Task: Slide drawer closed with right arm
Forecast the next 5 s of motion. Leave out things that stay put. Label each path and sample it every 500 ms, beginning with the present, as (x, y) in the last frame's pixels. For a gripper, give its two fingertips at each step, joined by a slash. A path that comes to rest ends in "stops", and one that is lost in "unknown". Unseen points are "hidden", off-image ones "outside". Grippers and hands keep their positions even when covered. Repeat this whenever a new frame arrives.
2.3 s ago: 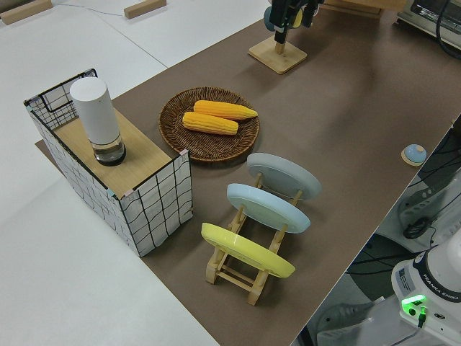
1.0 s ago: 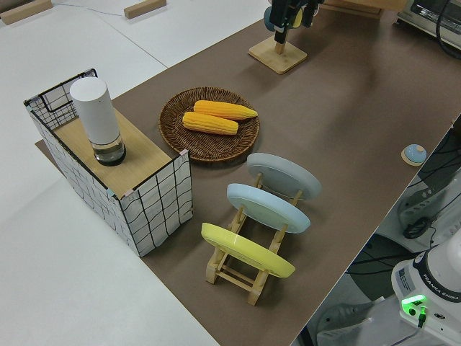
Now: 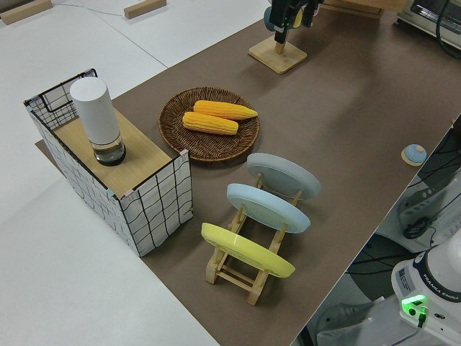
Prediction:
robot gripper: outside outside outside outside outside (375, 12)/(377, 12) (371, 8)/(373, 9) (367, 5)/(370, 6) outside outside outside

